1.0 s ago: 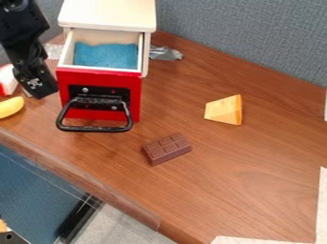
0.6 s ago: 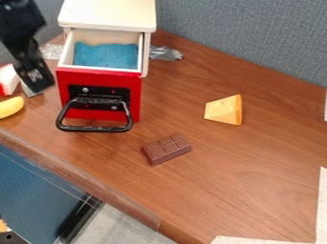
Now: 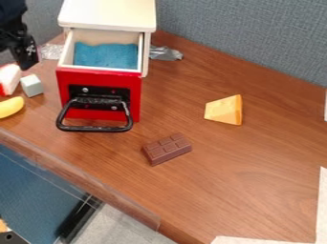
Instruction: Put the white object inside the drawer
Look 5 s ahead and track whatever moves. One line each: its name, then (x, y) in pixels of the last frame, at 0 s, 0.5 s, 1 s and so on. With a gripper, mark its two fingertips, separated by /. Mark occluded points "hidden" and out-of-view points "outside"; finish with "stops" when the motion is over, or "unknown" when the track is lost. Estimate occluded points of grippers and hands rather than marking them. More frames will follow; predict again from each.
white and red toy sushi: (8, 79) (8, 79) (8, 79) (8, 79) (8, 79) (5, 75) (5, 74) (1, 50) (7, 15) (27, 8) (54, 19)
black robot gripper: (30, 67)/(5, 53) (17, 74)/(0, 60) (7, 80)/(0, 66) (8, 82)/(0, 67) (9, 84)/(0, 69) (11, 88)/(0, 74) (9, 90)/(0, 77) (2, 66)/(0, 55) outside (29, 26)/(9, 15) (59, 36)/(36, 26)

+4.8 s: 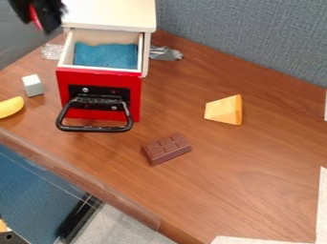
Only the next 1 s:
white and red toy sushi: (46, 14) (67, 26) (89, 38)
black robot gripper: (50, 31)/(27, 21) (72, 43)/(49, 33) (93, 55)/(72, 45)

